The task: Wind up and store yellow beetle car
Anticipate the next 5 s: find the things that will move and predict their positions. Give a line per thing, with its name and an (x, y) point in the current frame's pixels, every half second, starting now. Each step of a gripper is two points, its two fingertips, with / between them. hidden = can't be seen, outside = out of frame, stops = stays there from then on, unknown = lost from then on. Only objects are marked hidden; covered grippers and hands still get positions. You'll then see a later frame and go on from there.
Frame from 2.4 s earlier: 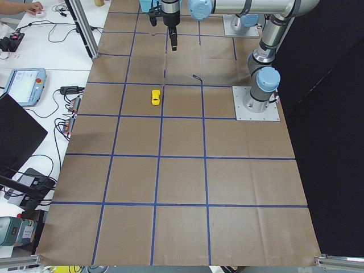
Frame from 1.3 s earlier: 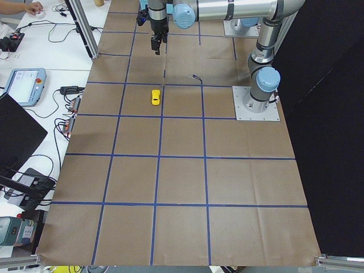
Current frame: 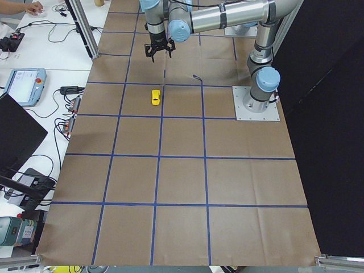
yellow beetle toy car: (156, 97) (156, 97) (156, 97) (156, 97) (156, 97) (156, 97) (156, 97) (155, 99) (152, 96) (148, 92) (149, 90)
robot's left gripper: (154, 66)/(169, 63) (150, 76)/(165, 75) (148, 85)/(163, 85) (149, 90)/(161, 90) (150, 93)/(161, 93) (152, 94)/(162, 94) (153, 95)/(161, 95) (153, 97)/(159, 97) (149, 96)/(155, 96) (147, 87)/(153, 87) (148, 85)/(153, 86)

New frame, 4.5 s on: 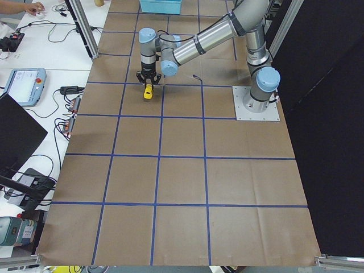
yellow beetle toy car: (148, 92) (149, 90) (150, 89) (150, 90) (150, 92) (150, 95) (150, 102) (150, 104) (150, 103) hidden hidden
robot's left gripper: (147, 87)/(153, 88) (148, 85)/(153, 86) (148, 86)/(154, 87) (148, 89)/(154, 90) (148, 93)/(154, 93) (148, 96)/(154, 97) (147, 101)/(153, 102) (147, 105)/(153, 106) (141, 101)/(151, 102) (141, 95)/(151, 96) (149, 83)/(160, 82)

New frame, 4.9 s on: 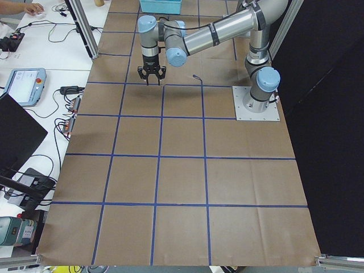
robot's left gripper: (148, 86)/(158, 86) (152, 71)/(163, 69) (155, 59)/(164, 54) (158, 52)/(164, 46) (163, 51)/(165, 44) (165, 51)/(166, 42) stops
robot's right gripper: outside outside outside outside outside outside (166, 5)/(155, 6) (167, 13)/(156, 14) (166, 17)/(155, 18) (166, 20)/(156, 20) (163, 20)/(158, 20)

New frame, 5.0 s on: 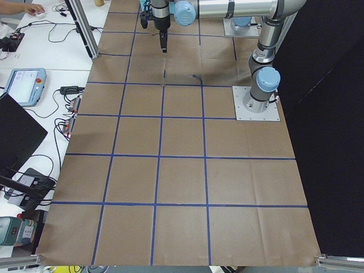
robot's right gripper: (163, 19)/(158, 20) (157, 10)/(152, 9) outside outside outside (164, 2)/outside (164, 4)/(165, 1) outside outside outside outside

